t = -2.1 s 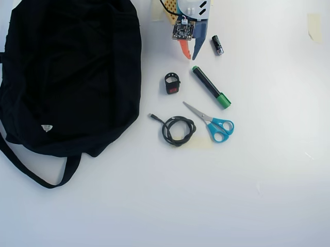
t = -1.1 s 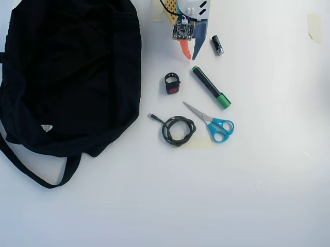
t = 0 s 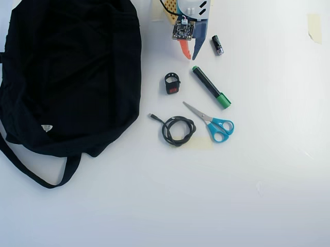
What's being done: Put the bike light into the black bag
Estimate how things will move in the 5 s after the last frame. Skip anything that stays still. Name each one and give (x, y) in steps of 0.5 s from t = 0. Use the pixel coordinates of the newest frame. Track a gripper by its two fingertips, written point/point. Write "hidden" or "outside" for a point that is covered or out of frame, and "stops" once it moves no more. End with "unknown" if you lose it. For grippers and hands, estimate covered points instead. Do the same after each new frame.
orange and blue gripper: (190, 59)/(193, 60) (191, 59)/(194, 60) (202, 65)/(207, 65) (204, 92)/(210, 92) (196, 133)/(203, 134) (167, 131)/(172, 132) (164, 122)/(169, 121) (169, 97)/(173, 95) (169, 77)/(171, 75) (166, 66)/(168, 64) (164, 66)/(167, 64)

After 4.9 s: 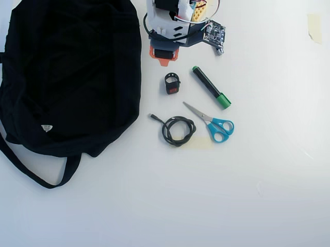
orange and blue gripper: (164, 66)/(167, 63) (164, 68)/(167, 65) (164, 76)/(167, 68) (164, 86)/(168, 71) (164, 96)/(169, 75) (170, 100)/(173, 77) (172, 103)/(175, 78) (173, 110)/(175, 79) (172, 110)/(175, 78) (172, 111)/(174, 80) (169, 112)/(173, 82)

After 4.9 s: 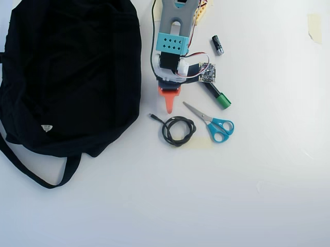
black and red bike light: hidden hidden hidden hidden hidden hidden hidden (180, 85) (174, 87) (154, 90) (129, 77)
orange and blue gripper: (169, 113)/(173, 82) (168, 109)/(172, 82) (166, 96)/(170, 82) (166, 92)/(169, 82) (167, 89)/(169, 81) (168, 85)/(169, 80) (171, 85)/(173, 81) (174, 85)/(177, 81) (167, 85)/(170, 83) (145, 86)/(149, 87) (123, 74)/(127, 74)

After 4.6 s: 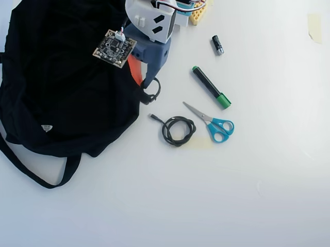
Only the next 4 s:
black and red bike light: (150, 91) (124, 73) (98, 55) (72, 37) (68, 39) stops
orange and blue gripper: (141, 86)/(145, 88) (119, 71)/(123, 71) (97, 56)/(101, 54) (75, 40)/(78, 37) (147, 85)/(165, 90) (183, 57)/(186, 59) (185, 59)/(188, 60) stops

